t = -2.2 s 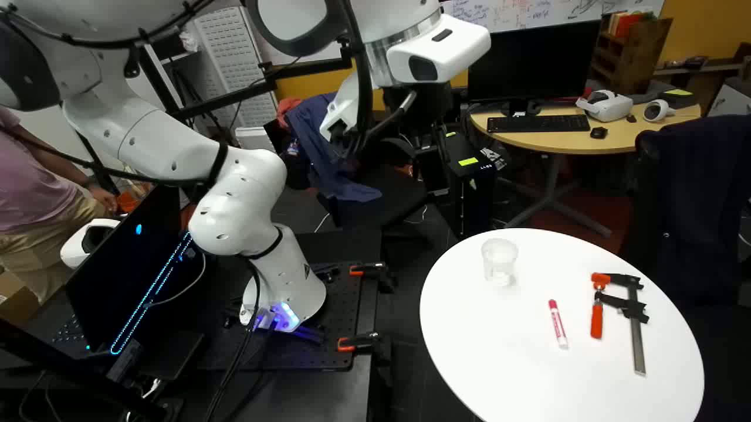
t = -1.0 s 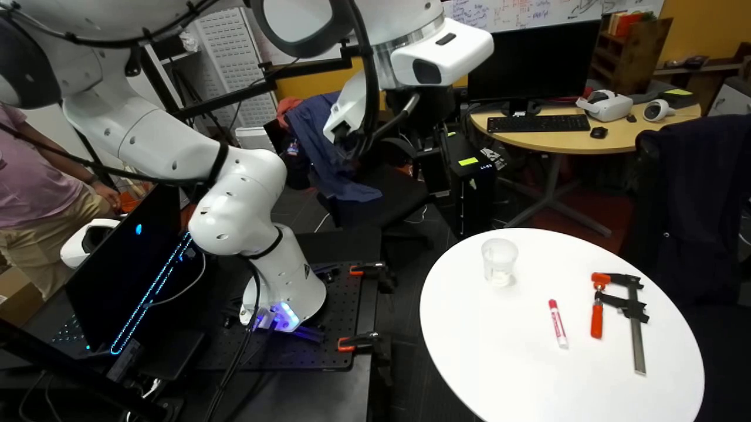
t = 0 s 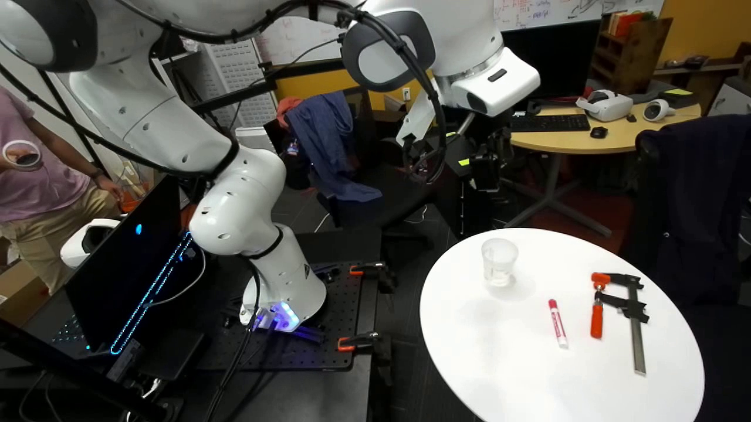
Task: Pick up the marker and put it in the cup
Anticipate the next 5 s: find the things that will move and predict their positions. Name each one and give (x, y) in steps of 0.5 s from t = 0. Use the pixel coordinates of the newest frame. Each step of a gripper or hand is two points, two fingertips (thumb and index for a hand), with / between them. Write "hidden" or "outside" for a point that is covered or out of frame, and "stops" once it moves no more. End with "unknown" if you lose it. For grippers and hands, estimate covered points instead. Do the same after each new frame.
human hand on the left: (20, 154)/(29, 162) (29, 160)/(39, 168) (41, 168)/(51, 175) (58, 176)/(68, 186) (69, 181)/(77, 192) (75, 184)/(83, 195) outside outside outside outside outside
human hand on the right: (122, 191)/(121, 202) (129, 184)/(129, 196) (135, 180)/(135, 192) (137, 178)/(139, 191) (139, 179)/(140, 192) (141, 182)/(141, 195) (143, 187)/(141, 201) stops
gripper: (501, 195)/(509, 158) (514, 199)/(539, 164) (528, 209)/(566, 177) (538, 226)/(583, 199) (551, 253)/(600, 233) (554, 266)/(600, 249) (556, 266)/(602, 249) (554, 270)/(601, 255) (553, 278)/(599, 267) (559, 291)/(606, 282) (553, 300)/(597, 294)

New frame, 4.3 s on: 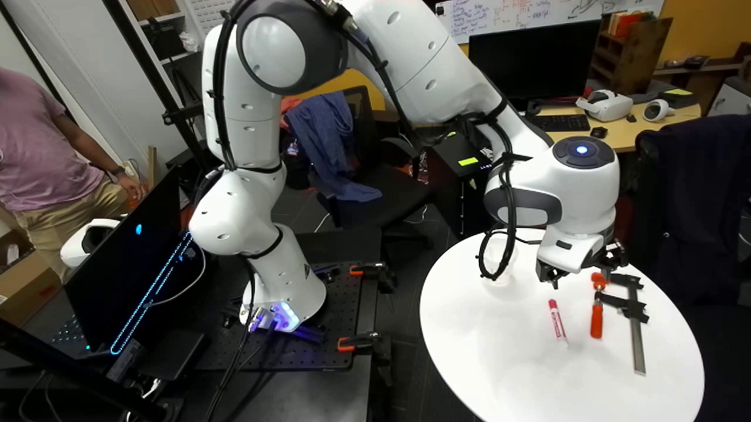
gripper: (558, 287)/(604, 277) (557, 298)/(602, 291) (544, 300)/(586, 296) (535, 307)/(577, 305) (546, 318)/(589, 318) (546, 319)/(588, 319) (543, 318)/(585, 318) (540, 319)/(581, 320) (541, 322)/(581, 323) stops

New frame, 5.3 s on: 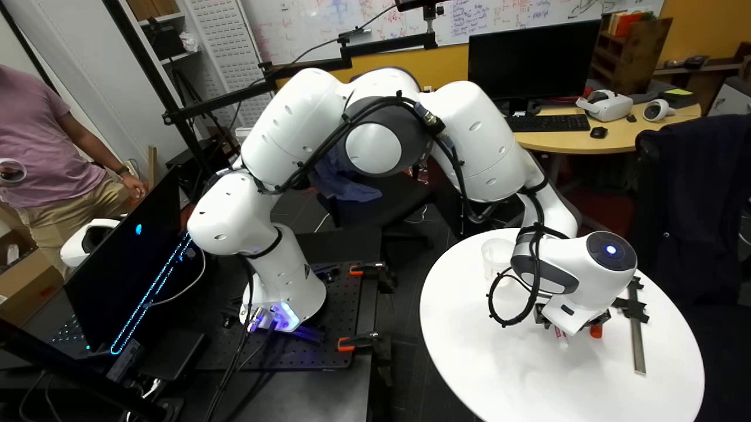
red and white marker: (559, 324) (563, 324) (568, 321) (575, 314) (573, 300) (556, 297) (539, 299) (533, 292) (532, 279) (529, 268) (523, 258)
human hand on the right: (146, 188)/(143, 200) (146, 188)/(143, 200) (145, 188)/(142, 200) (144, 187)/(141, 200) (138, 189)/(135, 203) (126, 192)/(124, 206) stops
gripper: (547, 327)/(578, 328) (561, 326)/(569, 326) (562, 325)/(571, 325) (573, 318)/(582, 317) (571, 302)/(580, 301) (553, 300)/(562, 298) (536, 305)/(545, 303) (530, 297)/(538, 294) (530, 283)/(538, 279) (527, 272)/(533, 268) (521, 262)/(527, 257)

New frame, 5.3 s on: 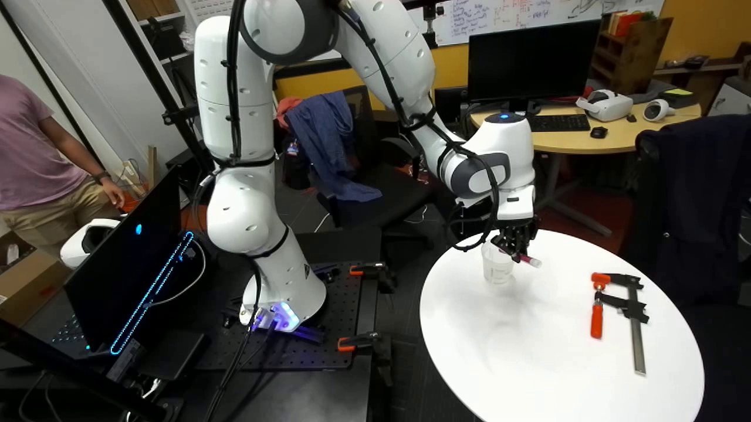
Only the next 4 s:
red and white marker: (520, 256) (515, 257) (513, 255) (512, 253) (510, 250) (508, 257) (506, 266) (500, 269) (495, 270)
gripper: (518, 260)/(524, 256) (514, 261)/(519, 257) (511, 257)/(516, 254) (512, 256)/(516, 252) (510, 253)/(514, 249) (506, 252)/(511, 247) (500, 255)/(515, 241) (503, 254)/(524, 235) (521, 251)/(547, 227)

